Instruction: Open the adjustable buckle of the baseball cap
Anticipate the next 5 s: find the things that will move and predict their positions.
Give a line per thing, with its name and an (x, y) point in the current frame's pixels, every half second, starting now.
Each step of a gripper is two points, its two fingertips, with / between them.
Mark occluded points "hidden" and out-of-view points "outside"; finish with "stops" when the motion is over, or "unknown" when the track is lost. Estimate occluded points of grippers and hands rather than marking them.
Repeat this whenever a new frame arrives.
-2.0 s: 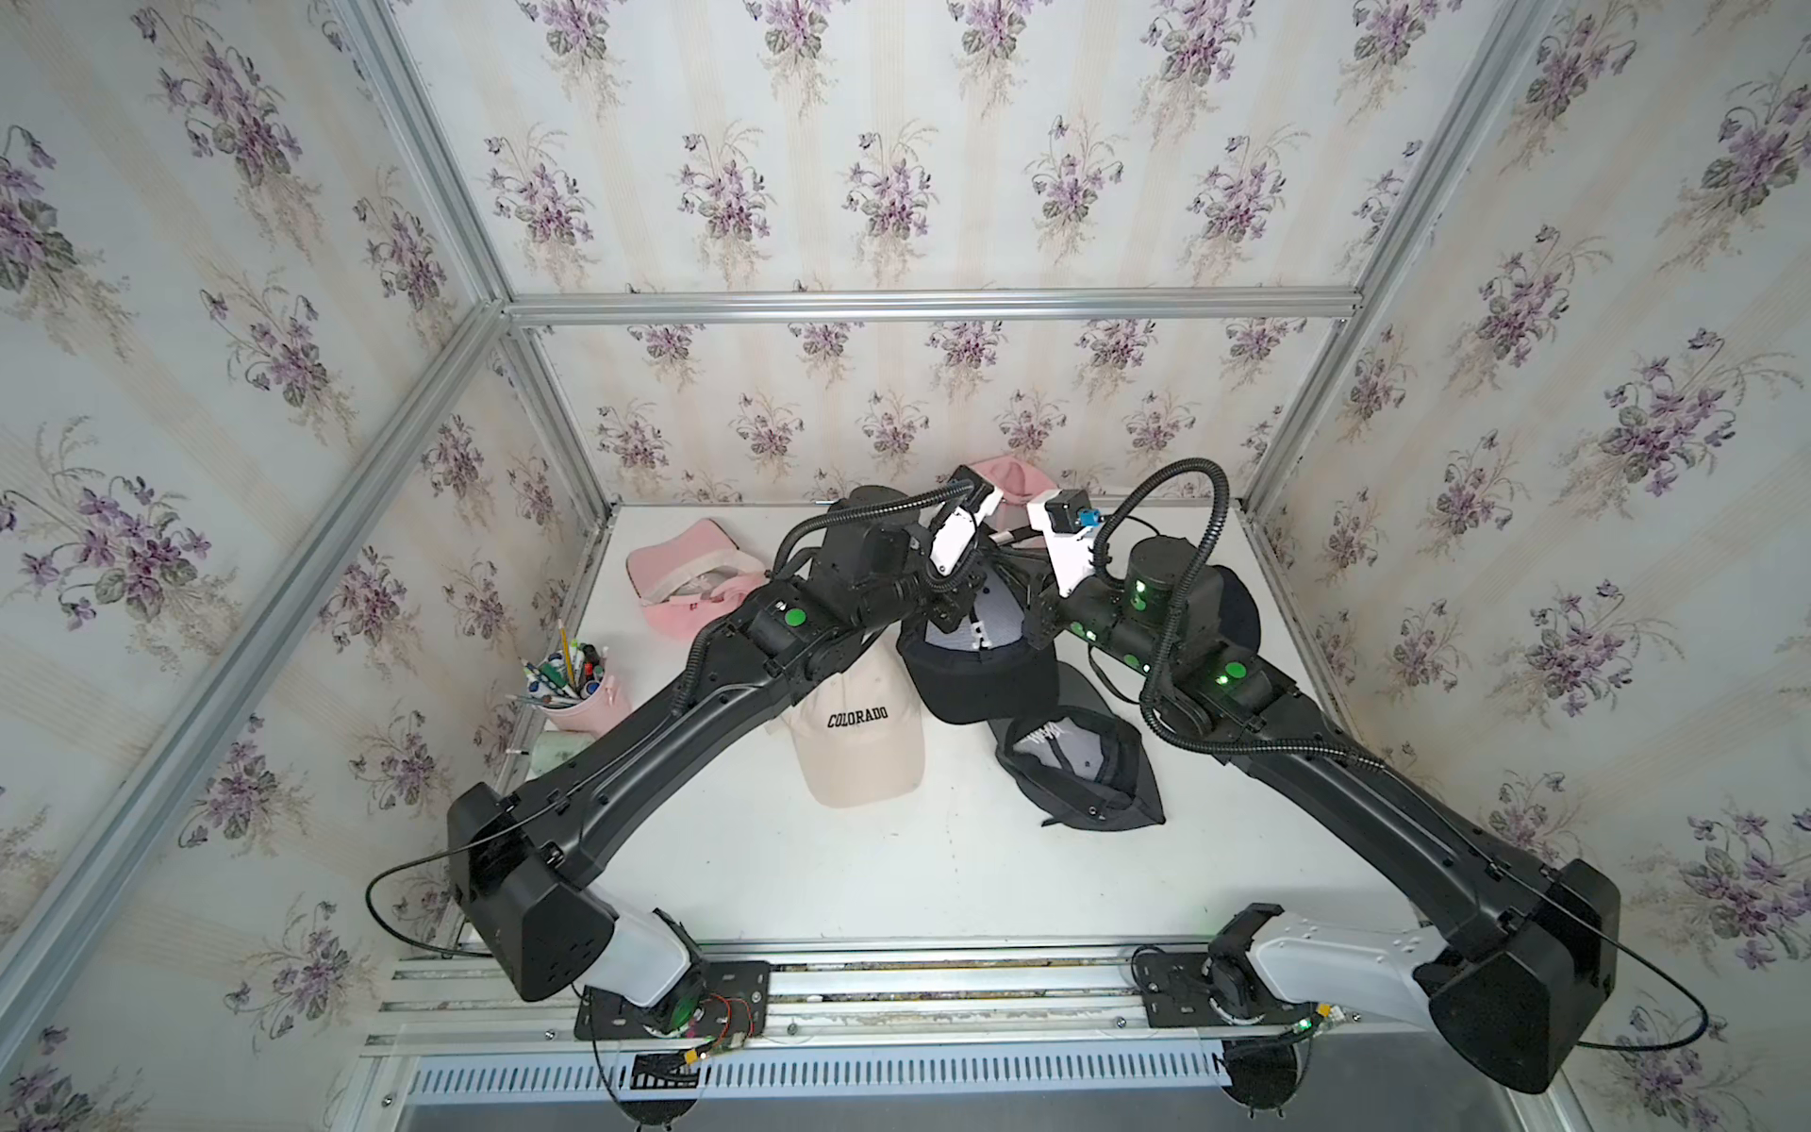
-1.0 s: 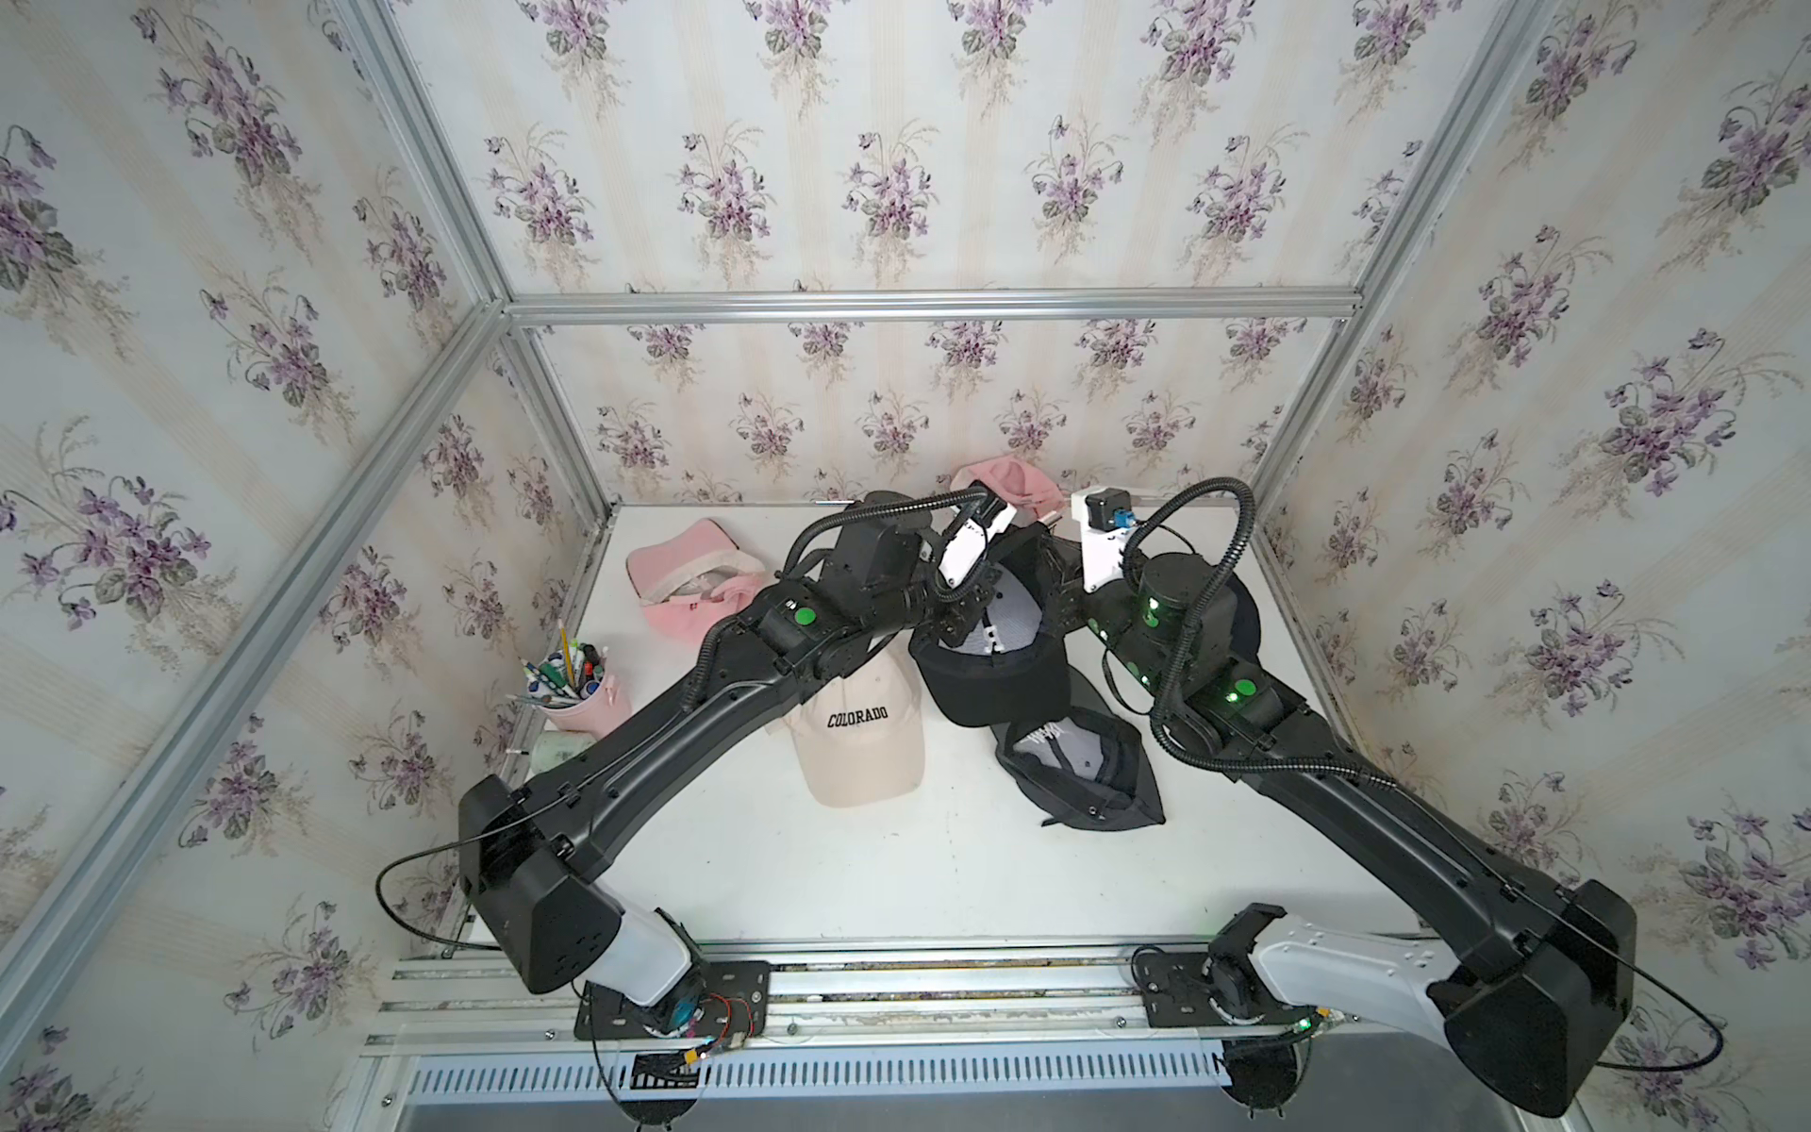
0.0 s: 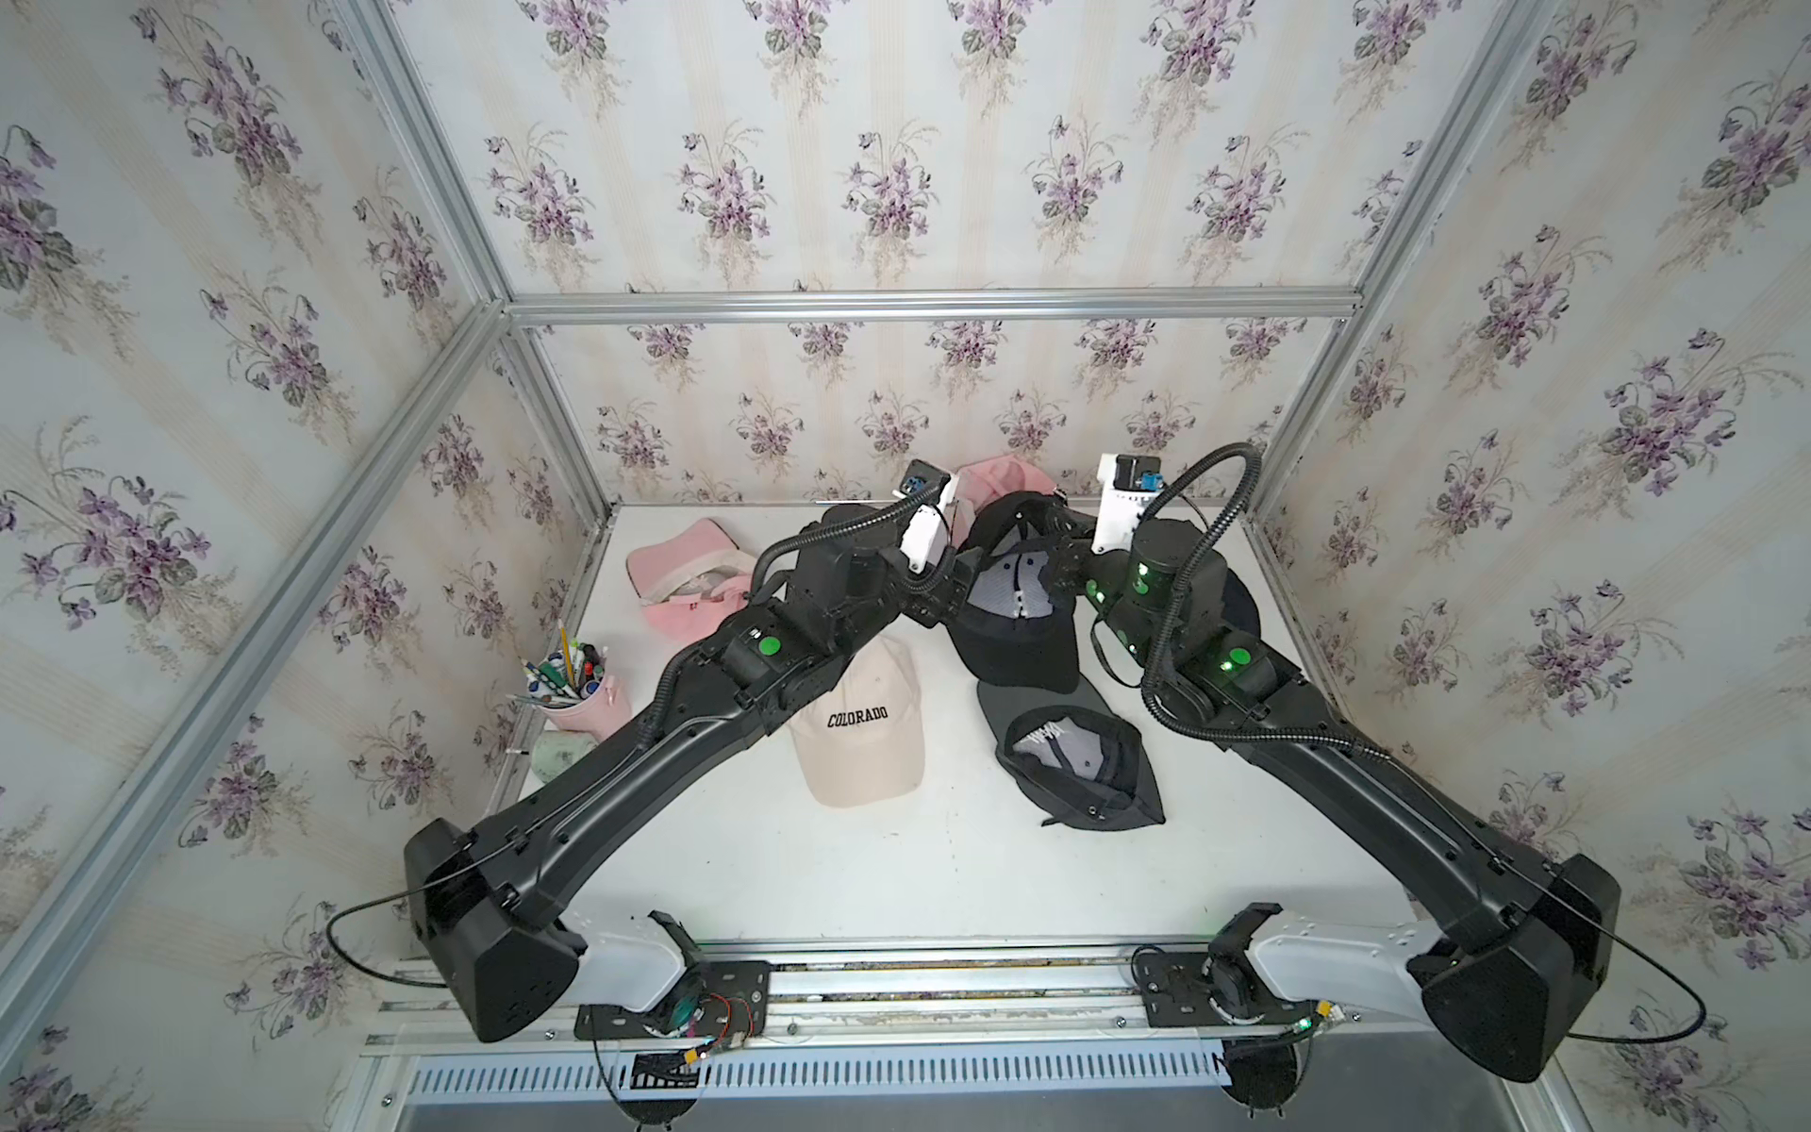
black baseball cap: (1013, 594) (999, 574) (993, 560) (999, 551) (1001, 551) (1014, 564) (1010, 591) (971, 631) (959, 634) (948, 641) (934, 658)
robot's left gripper: (916, 519)/(978, 552) (896, 546)/(966, 586) (976, 595)/(1031, 636) (987, 594)/(1042, 624) (1002, 602)/(1015, 609) (997, 615)/(1000, 616) (983, 641)/(986, 642) (958, 668)/(960, 668) (942, 665)/(945, 665) (927, 668)/(930, 667) (911, 685)/(914, 685)
robot's right gripper: (1053, 511)/(1054, 511) (1046, 496)/(1047, 496) (1040, 490)/(1041, 490) (1044, 484)/(1045, 485) (1044, 488)/(1044, 488) (1037, 496)/(1044, 500) (1079, 501)/(1123, 507) (1118, 543)/(1163, 545) (1104, 571)/(1149, 572) (1071, 629)/(1109, 631) (1062, 651)/(1099, 655)

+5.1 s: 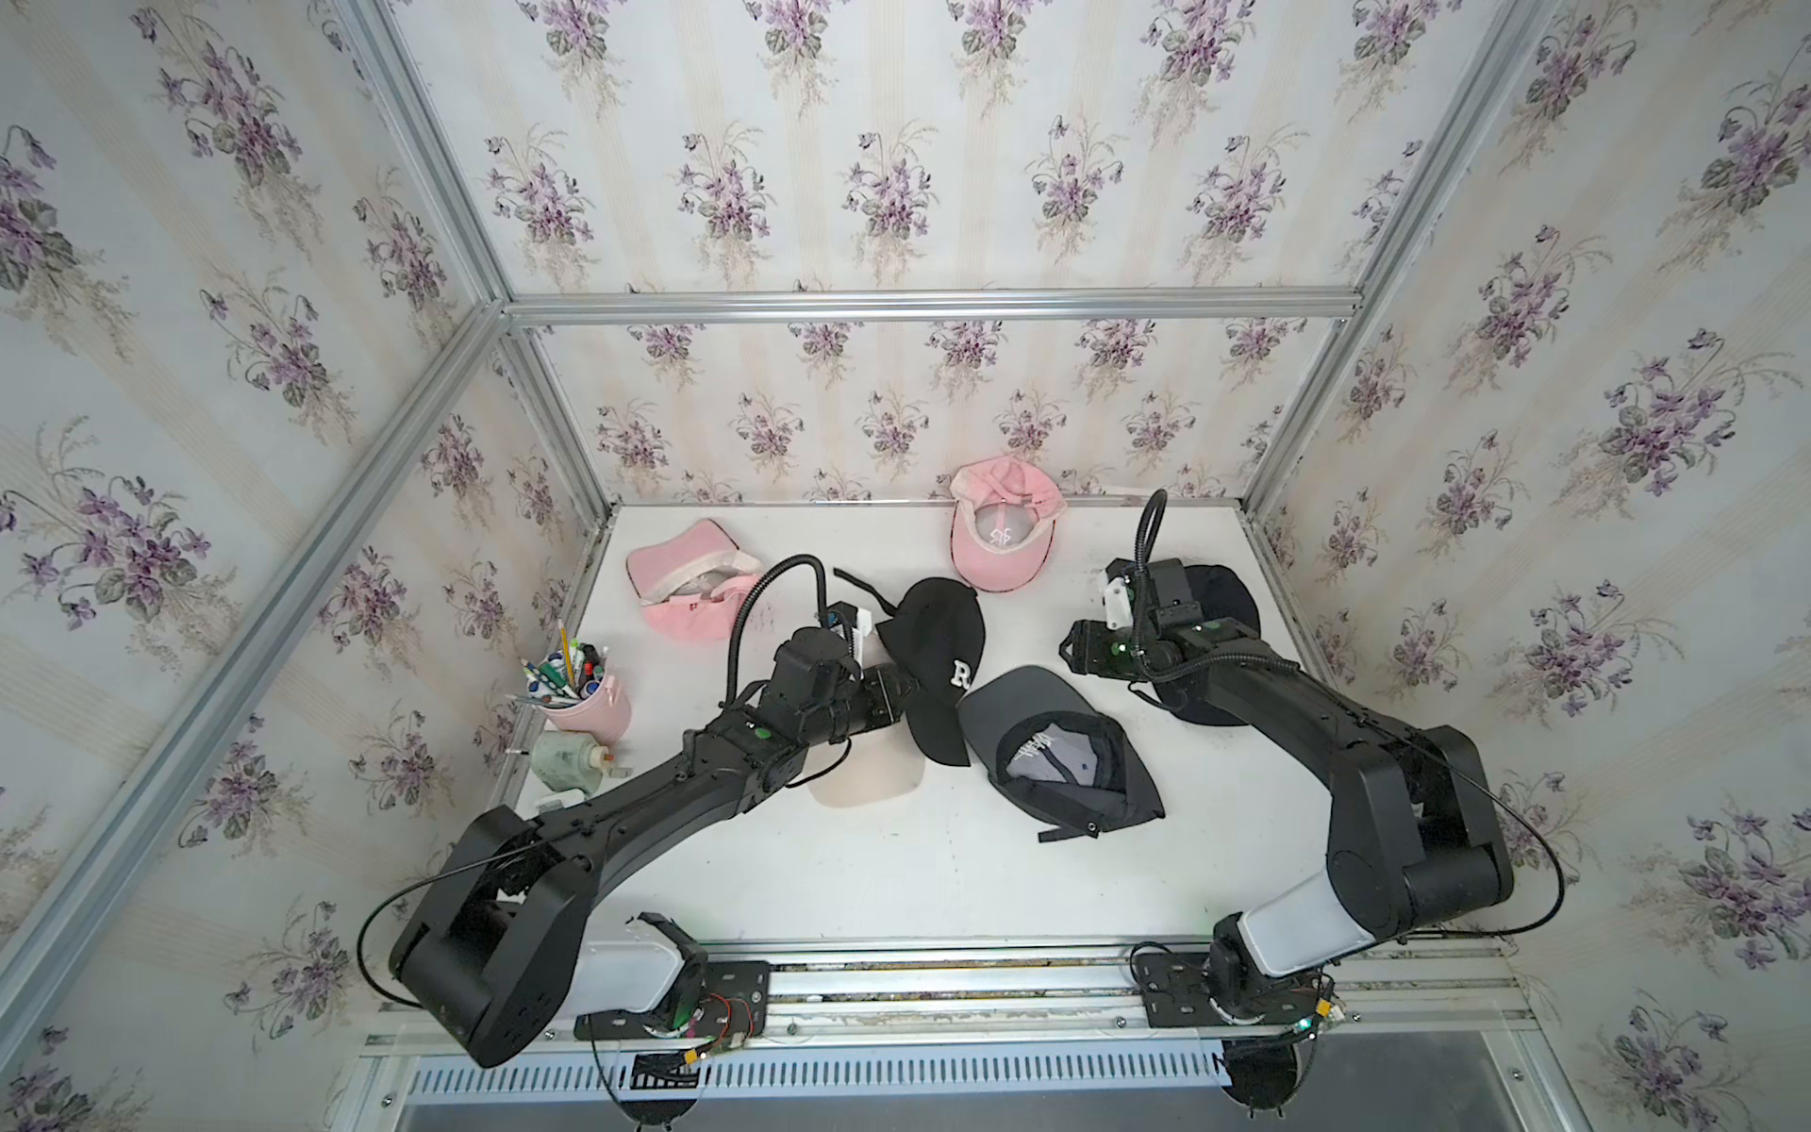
black baseball cap: (931, 662) (988, 669) (995, 682) stops
gray baseball cap: (1061, 756) (1125, 767) (1137, 770) (1137, 770) (1137, 770) (1137, 770) (1146, 778) (1140, 775) (1104, 682) (1121, 594) (1100, 566)
robot's left gripper: (916, 688)/(918, 687) (971, 697)/(973, 696) (943, 718)/(960, 715) (912, 720)/(951, 723) (870, 633)/(920, 644) (863, 624)/(911, 637) (859, 623)/(908, 635) (863, 617)/(912, 628) (879, 592)/(927, 604) (936, 595)/(978, 620) (1011, 626)/(1053, 672)
robot's right gripper: (1062, 650)/(1099, 655) (1084, 639)/(1122, 645) (1089, 642)/(1128, 650) (1096, 647)/(1135, 656) (1050, 698)/(1094, 701) (1045, 738)/(1090, 739) (1062, 739)/(1080, 738) (1083, 723)/(1084, 723) (1110, 623)/(1111, 624) (1149, 542)/(1150, 543) (1137, 510)/(1138, 510)

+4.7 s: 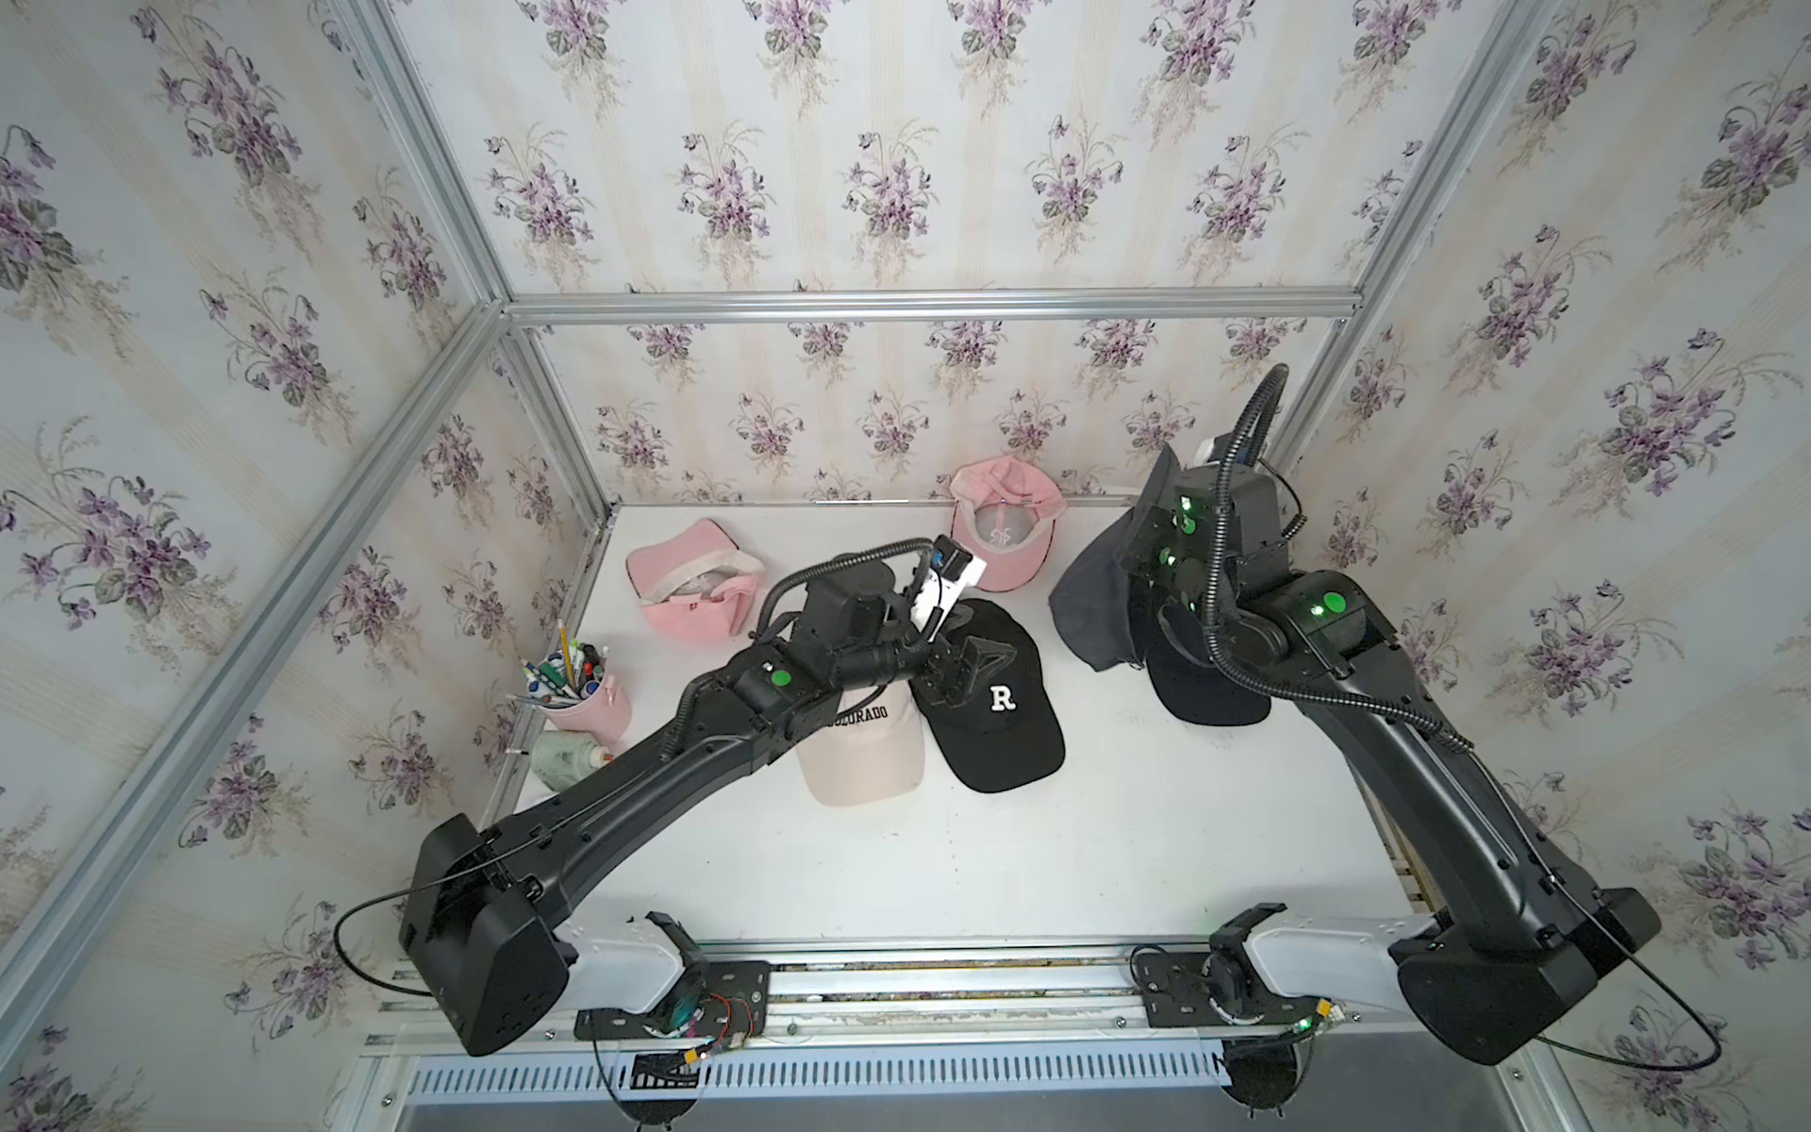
gray baseball cap: (1115, 574) (1089, 560) (1080, 558) (1074, 571) (1059, 618) (1046, 640) (1034, 656) (1029, 662) (1036, 638) stops
robot's left gripper: (974, 616)/(1013, 654) (1032, 622)/(1076, 668) (1047, 587)/(1102, 629) (1052, 586)/(1055, 588) (1055, 572)/(1057, 574) (1065, 584)/(1067, 587) (1064, 590)/(1065, 592) (1053, 575)/(1055, 577) (1053, 562)/(1054, 565) (1051, 565)/(1053, 567) (1059, 573)/(1063, 577)
robot's right gripper: (1146, 521)/(1147, 522) (1136, 510)/(1137, 511) (1138, 515)/(1139, 515) (1143, 539)/(1143, 540) (1142, 553)/(1152, 566) (1131, 573)/(1165, 583) (1100, 590)/(1135, 578) (1068, 615)/(1102, 594) (1049, 613)/(1084, 590) (1068, 590)/(1097, 578) (1083, 583)/(1086, 582)

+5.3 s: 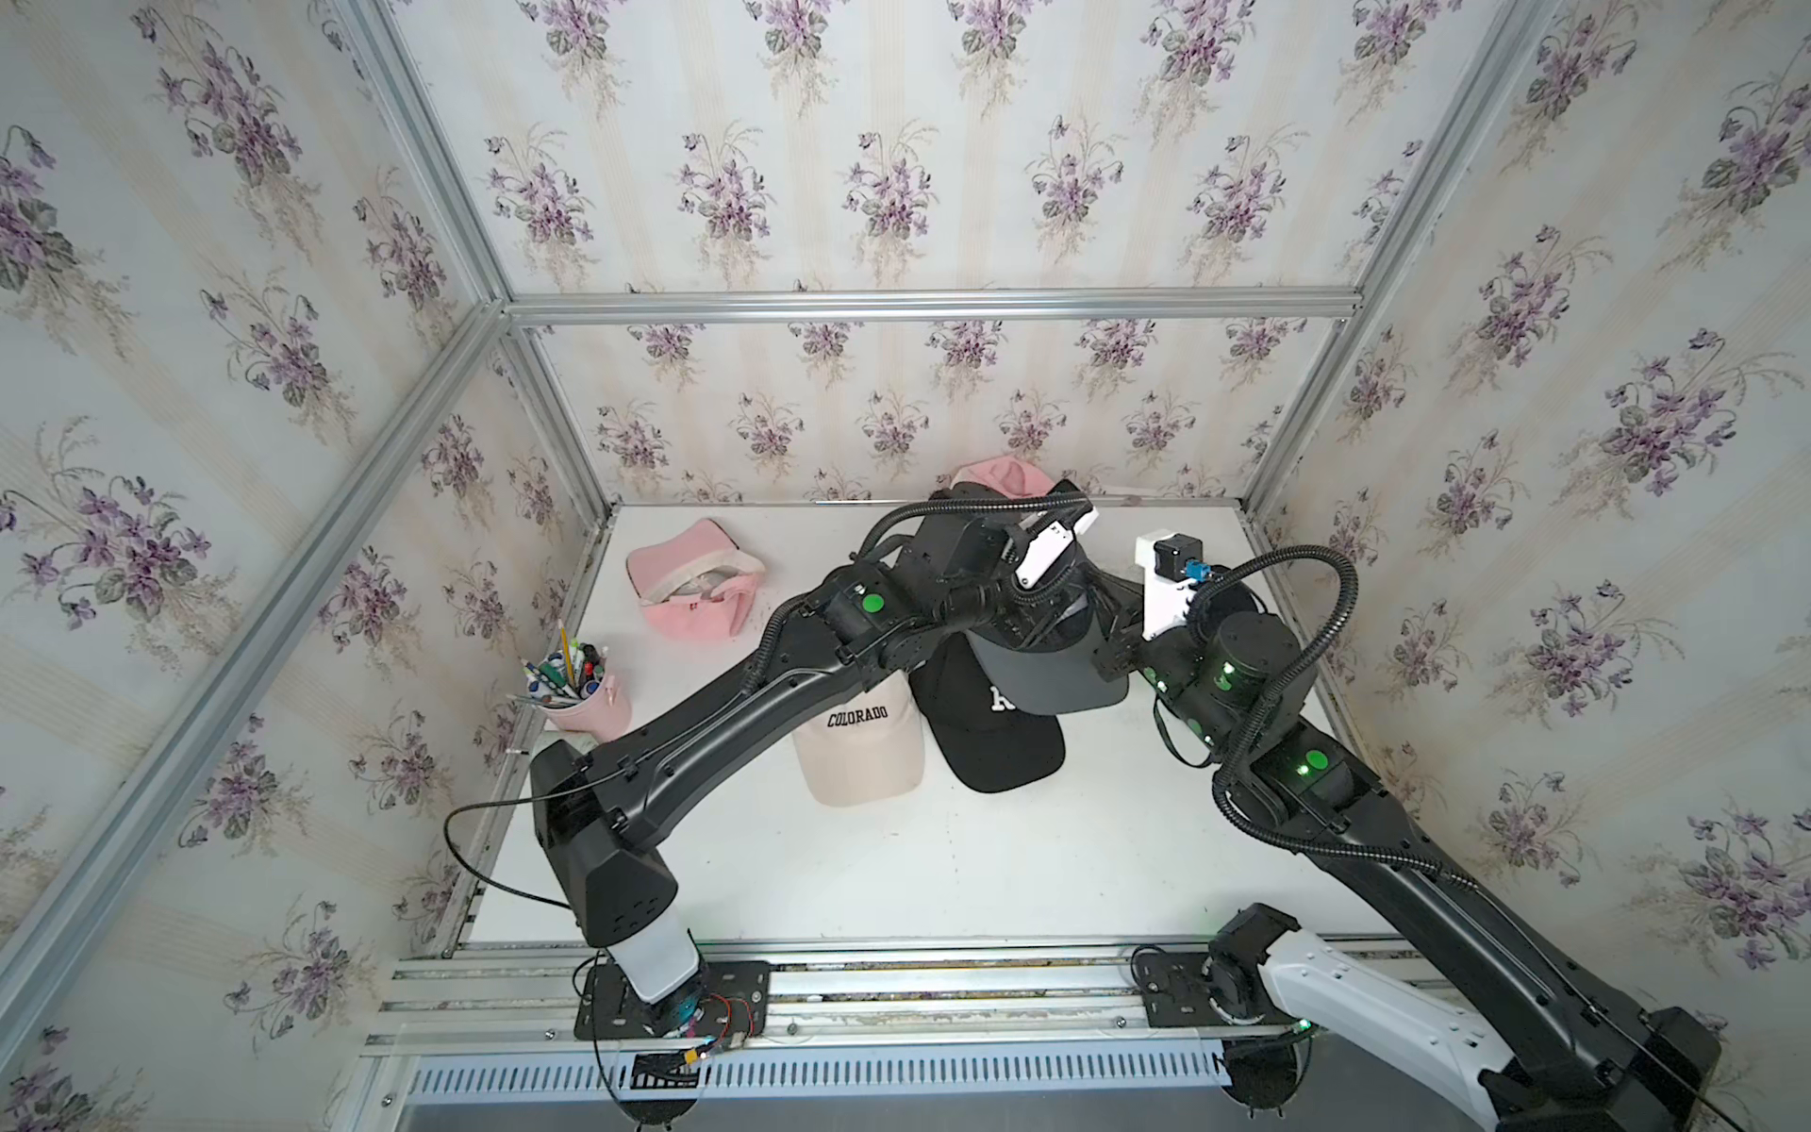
gray baseball cap: (1041, 623) (1044, 614) (1027, 606) (1027, 611) (1027, 623) (1027, 640) (1029, 650) (1032, 659) (1048, 655) stops
robot's left gripper: (1039, 550)/(1076, 590) (974, 537)/(1022, 586) (968, 585)/(1005, 638) (995, 562)/(1023, 603) (997, 563)/(1004, 573) (1000, 556)/(1004, 561) (1023, 546)/(1027, 552) (1032, 560)/(1035, 565) (1027, 563)/(1042, 585) (1045, 545)/(1074, 589) (1061, 543)/(1086, 575)
robot's right gripper: (1088, 575)/(1090, 574) (1084, 567)/(1086, 567) (1076, 558)/(1077, 557) (1068, 563)/(1069, 563) (1068, 576)/(1070, 575) (1056, 592)/(1067, 587) (1030, 584)/(1054, 565) (1046, 572)/(1047, 571) stops

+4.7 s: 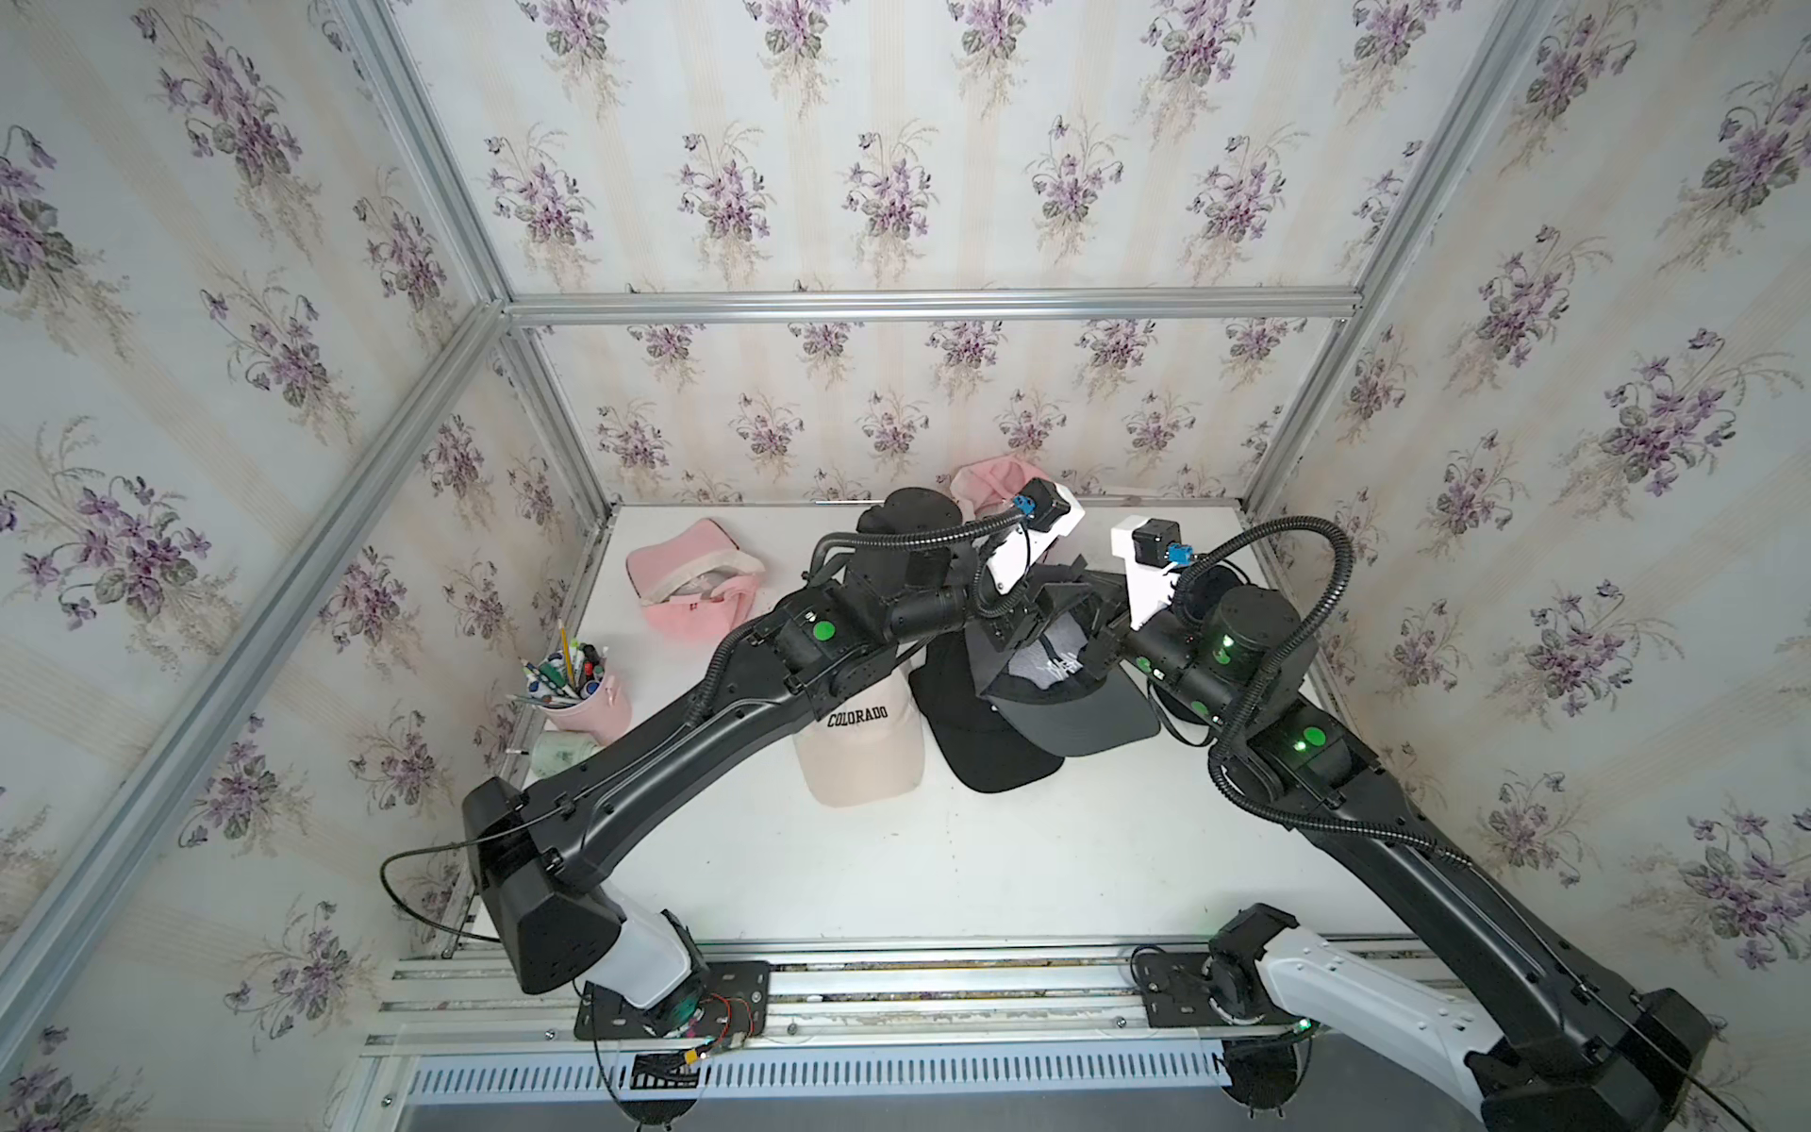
robot's left gripper: (1057, 543)/(1089, 589) (1056, 546)/(1073, 566) (1042, 543)/(1044, 544) (1015, 538)/(1017, 540) (1002, 534)/(1004, 536) (981, 517)/(1026, 558) (923, 534)/(966, 572) (989, 567)/(1025, 613) (1016, 579)/(1026, 594) (1017, 576)/(1036, 602) (1028, 591)/(1029, 593)
robot's right gripper: (1054, 571)/(1055, 571) (1051, 574)/(1052, 573) (1052, 570)/(1053, 570) (1058, 559)/(1059, 559) (1063, 556)/(1064, 556) stops

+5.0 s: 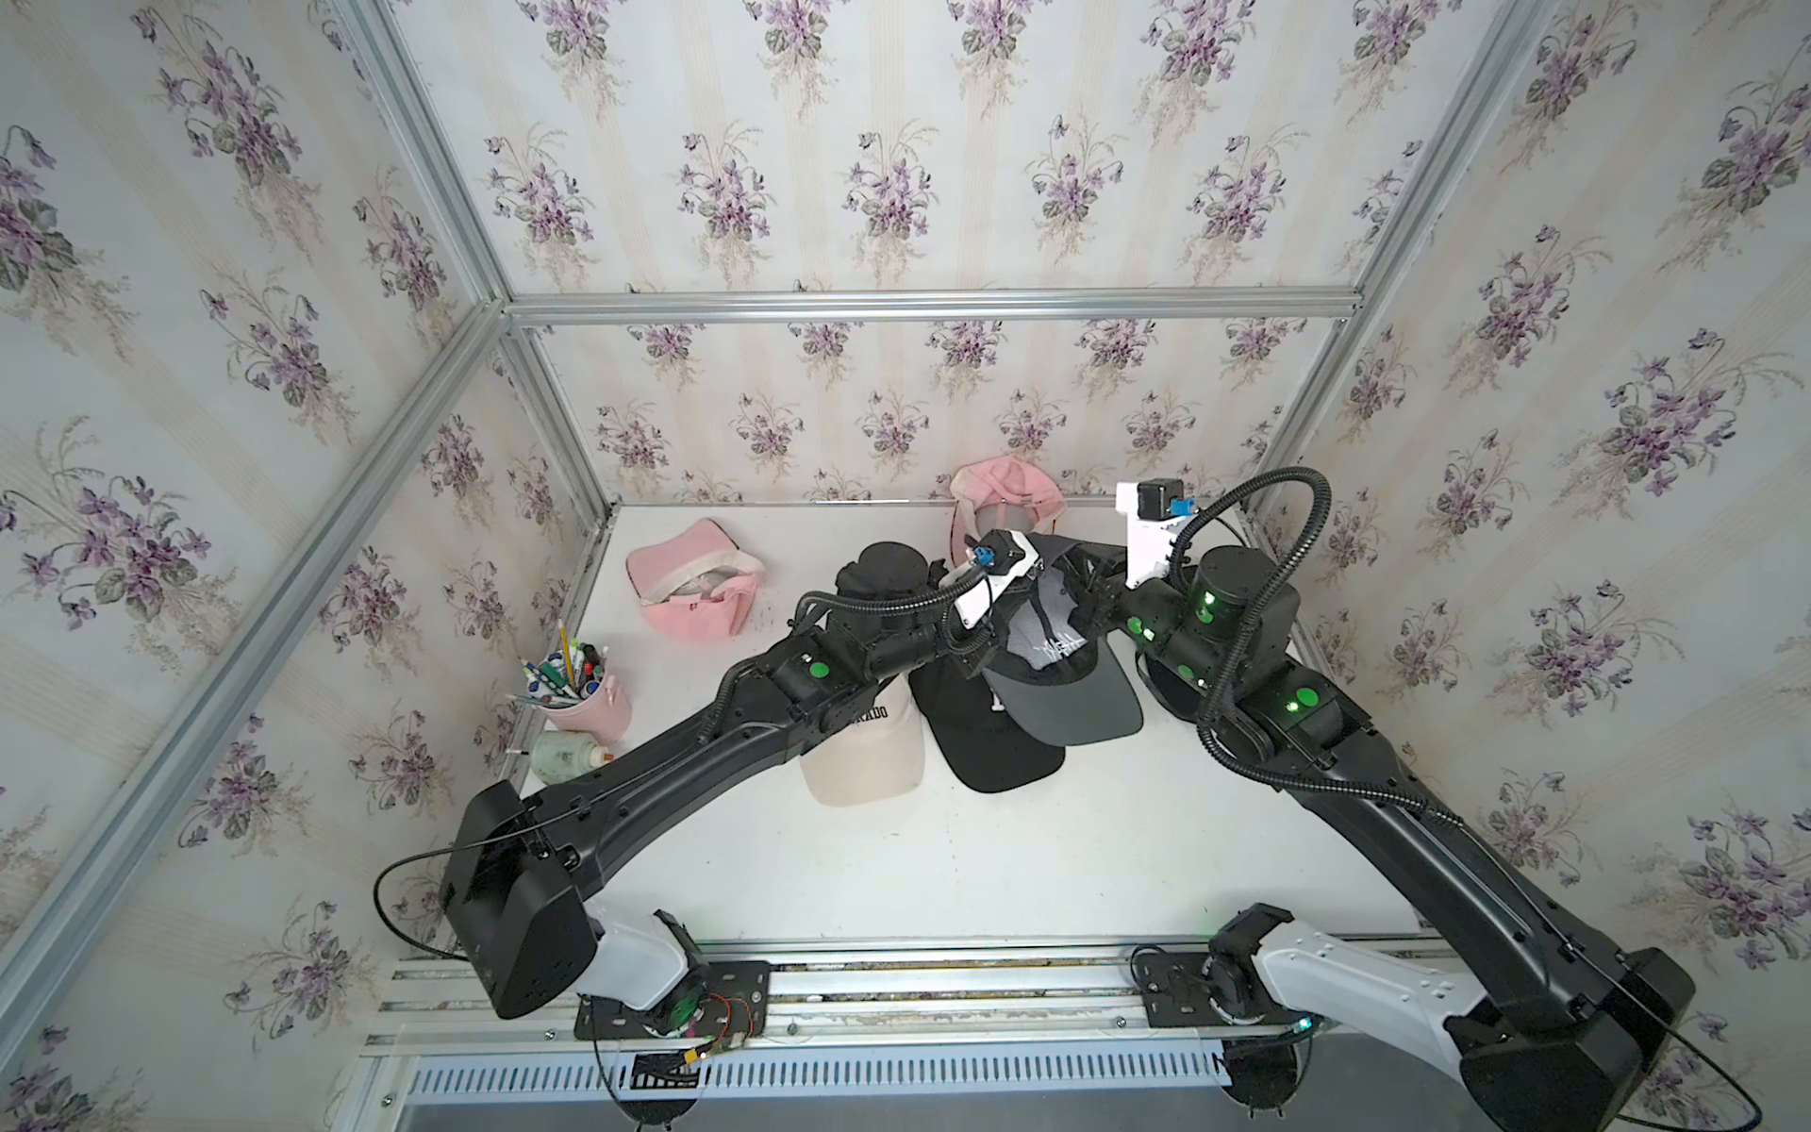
gray baseball cap: (1055, 637) (1017, 639) (1006, 657) (1024, 654) (1037, 639) (1043, 632) (1054, 602) (1066, 566) (1078, 540) (1094, 549) (1109, 558)
robot's left gripper: (1027, 591)/(1030, 594) (1014, 582)/(1016, 585) (1018, 594)/(1020, 596) (1014, 608)/(1016, 611) (1001, 600)/(1003, 602) (988, 576)/(996, 582) (958, 546)/(1003, 575) (1005, 598)/(1051, 641) (1048, 612)/(1094, 654) (1063, 602)/(1086, 620) (1082, 611)/(1084, 613)
robot's right gripper: (1054, 544)/(1055, 544) (1033, 570)/(1054, 559) (1020, 582)/(1029, 575) (1055, 565)/(1057, 564) (1074, 547)/(1076, 547) (1091, 541)/(1093, 541) (1102, 526)/(1103, 526) (1104, 484)/(1105, 484) (1108, 460)/(1109, 460) (1120, 479)/(1121, 480) (1119, 488)/(1130, 494)

